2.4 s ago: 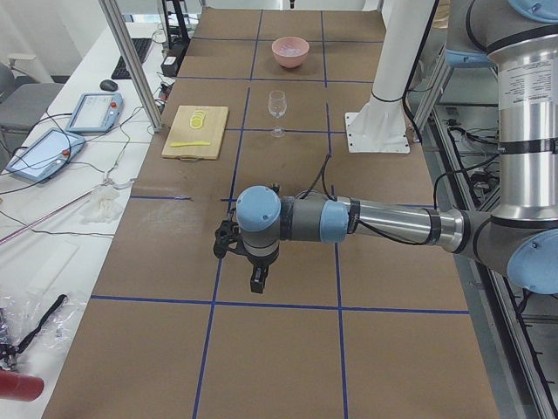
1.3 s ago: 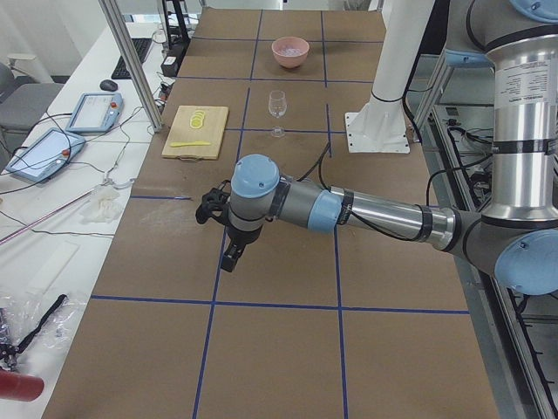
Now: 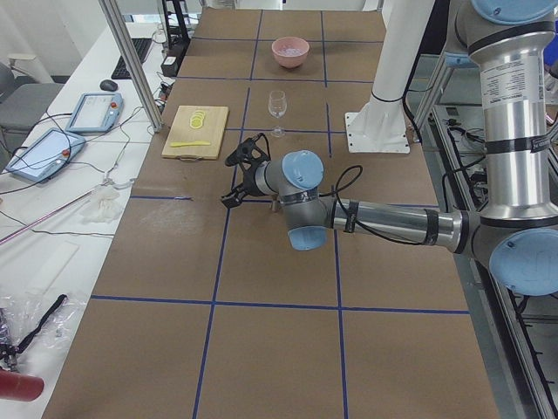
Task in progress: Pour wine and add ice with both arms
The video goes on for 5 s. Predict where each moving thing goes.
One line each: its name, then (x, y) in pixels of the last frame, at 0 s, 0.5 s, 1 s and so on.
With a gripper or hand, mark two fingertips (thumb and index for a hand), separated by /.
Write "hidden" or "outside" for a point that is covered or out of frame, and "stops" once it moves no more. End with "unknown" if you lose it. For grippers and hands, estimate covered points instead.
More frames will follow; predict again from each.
human hand on the left: outside outside outside outside (109, 77)/(105, 84) (111, 78)/(110, 85) (112, 80)/(115, 85) stops
robot's left gripper: (224, 198)/(244, 178) (242, 186)/(255, 166) (258, 188)/(266, 168) (265, 196)/(270, 176) (269, 200)/(273, 182) (270, 205)/(274, 188) (270, 206)/(274, 191) (270, 204)/(273, 193) stops

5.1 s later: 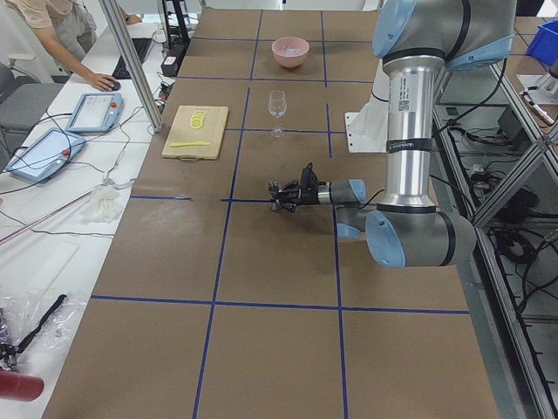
steel jigger: (275, 196) (275, 186) (275, 173) (272, 157) (268, 141) (266, 129) (266, 122) (265, 116) (266, 111) (266, 107) (268, 103)
human hand on the left: (113, 80)/(118, 86) (113, 80)/(118, 86) (106, 74)/(110, 80) (83, 54)/(85, 60) (60, 34)/(60, 39) (45, 27)/(44, 34) (38, 37)/(38, 44) (32, 46)/(33, 54) (26, 56)/(24, 63) (20, 65)/(15, 73) (16, 72)/(9, 79)
robot's left gripper: (270, 200)/(271, 196) (270, 196)/(271, 192) (271, 174)/(273, 171) (267, 151)/(269, 148) (264, 140)/(267, 137) (263, 134)/(266, 132) (262, 130)/(265, 128) (261, 120)/(264, 118) (261, 112)/(264, 112) (260, 109)/(262, 109) (264, 105)/(267, 106)

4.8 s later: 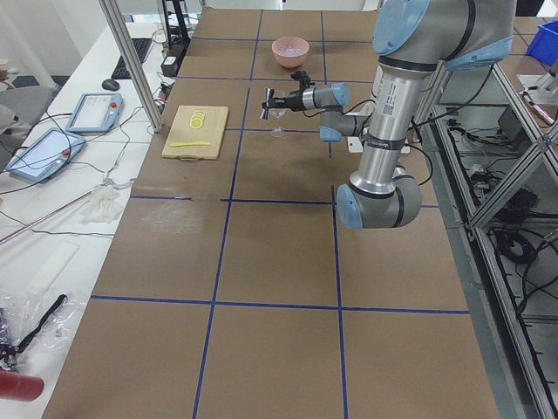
steel jigger: (267, 104) (271, 101) (271, 99) (271, 98) (271, 97) (271, 95) (271, 93) (271, 92) (269, 91) (266, 104) (263, 129)
robot's left gripper: (262, 106)/(265, 107) (267, 103)/(269, 105) (267, 101)/(270, 104) (267, 100)/(269, 103) (266, 98)/(268, 102) (265, 94)/(267, 99) (264, 92)/(266, 97) (265, 90)/(266, 94) (263, 92)/(265, 95) (262, 96)/(265, 97) (254, 118)/(256, 117)

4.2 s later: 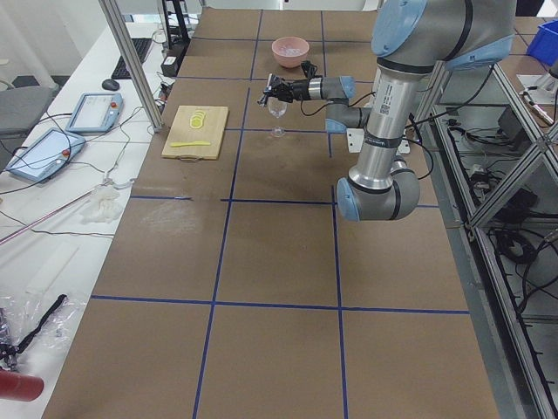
steel jigger: (268, 91) (265, 116) (262, 141) (260, 167) (261, 191) (266, 194) (270, 197) (273, 198) (274, 198) (274, 198) hidden
robot's left gripper: (263, 92)/(265, 95) (258, 104)/(261, 104) (253, 134)/(256, 132) (256, 174)/(258, 171) (258, 196)/(260, 192) (266, 203)/(268, 199) (267, 202)/(269, 198) (270, 202)/(272, 197) (269, 205)/(274, 190) (265, 197)/(270, 177) (262, 186)/(268, 165)

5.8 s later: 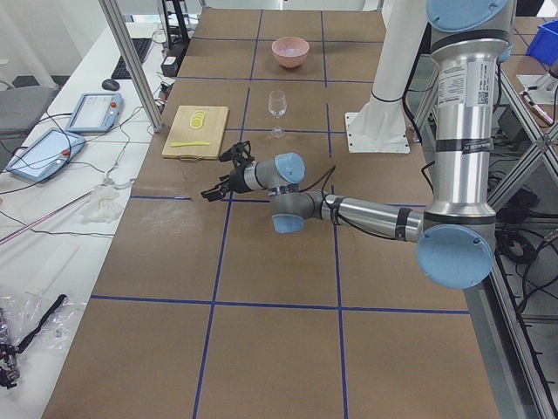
robot's left gripper: (203, 195)/(220, 181) (183, 226)/(205, 211) (215, 288)/(234, 265) (253, 305)/(260, 275) (253, 291)/(259, 260) (246, 280)/(254, 249) (243, 273)/(252, 243) (242, 271)/(251, 241) stops
robot's right gripper: (285, 2)/outside (285, 2)/outside (285, 2)/outside (284, 1)/outside (283, 6)/(280, 0) (284, 29)/(282, 24) (286, 43)/(284, 37) (287, 49)/(285, 43) (290, 53)/(288, 47) (290, 54)/(289, 50) (288, 49)/(288, 47)

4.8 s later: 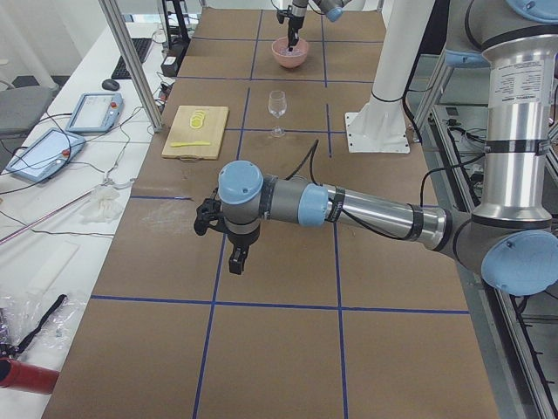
clear ice cube: (289, 50) (285, 44) (279, 51) (276, 64) (276, 75) (277, 86) (277, 96) (277, 104) (277, 112) stops
robot's right gripper: (289, 52)/(288, 50) (286, 44)/(285, 42) (277, 48)/(276, 46) (274, 69)/(273, 67) (272, 88)/(272, 85) (273, 93)/(273, 90) (277, 95)/(277, 90) (279, 91)/(280, 79) (266, 61)/(264, 50) (267, 21)/(261, 12) outside

